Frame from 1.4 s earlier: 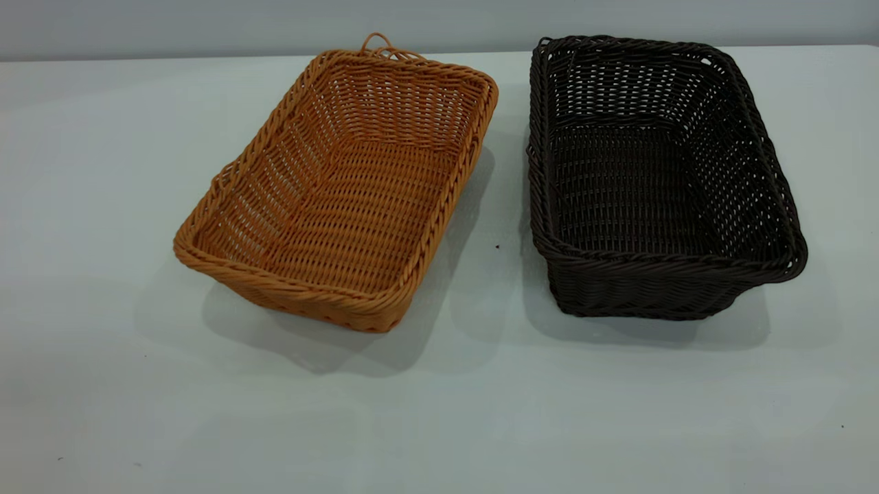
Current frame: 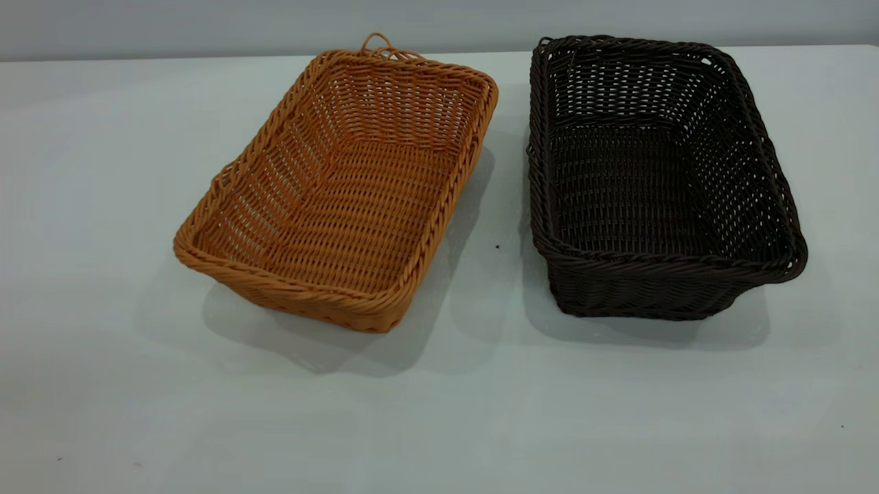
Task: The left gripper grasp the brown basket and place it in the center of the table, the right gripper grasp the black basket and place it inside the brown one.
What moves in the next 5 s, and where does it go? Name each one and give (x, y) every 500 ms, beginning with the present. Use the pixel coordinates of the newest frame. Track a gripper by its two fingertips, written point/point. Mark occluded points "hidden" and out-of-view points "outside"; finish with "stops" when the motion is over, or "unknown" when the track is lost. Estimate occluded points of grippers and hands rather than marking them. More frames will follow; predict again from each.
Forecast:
brown wicker basket: (343, 191) (343, 191) (343, 191) (343, 191) (343, 191) (344, 190) (347, 182) (324, 80) (315, 45) (315, 44) (308, 41)
robot's left gripper: outside outside outside outside (160, 110)/(211, 115) (233, 146)/(278, 152) (280, 171)/(287, 172) outside outside outside outside
robot's right gripper: outside outside outside outside outside outside outside (746, 117)/(803, 196) (631, 262)/(681, 326) (652, 238)/(693, 295) (687, 266)/(703, 287)

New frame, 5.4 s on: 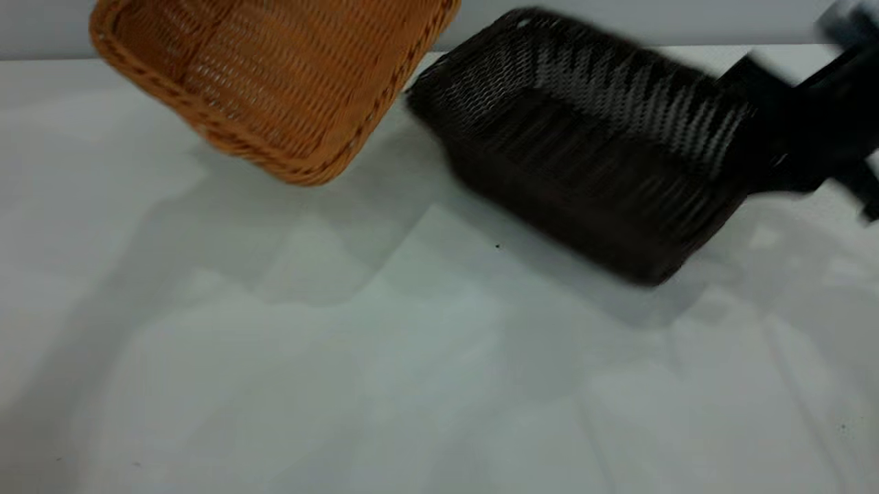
brown wicker basket: (286, 40) (278, 125) (355, 223) (398, 277) (402, 264) stops
black wicker basket: (591, 144) (714, 61) (719, 48) (718, 43) (709, 28) (495, 81) (405, 142) (378, 184) (389, 209) (392, 219) (393, 220)
robot's left gripper: outside (268, 32)/(270, 36) (418, 163)/(417, 170) (429, 177)/(423, 198) (383, 59)/(395, 102) outside outside outside outside outside outside
robot's right gripper: (725, 184)/(732, 190) outside outside outside outside (694, 40)/(702, 46) (562, 141)/(571, 145) (566, 165)/(575, 169) (574, 199)/(583, 203) (546, 182)/(596, 203) outside

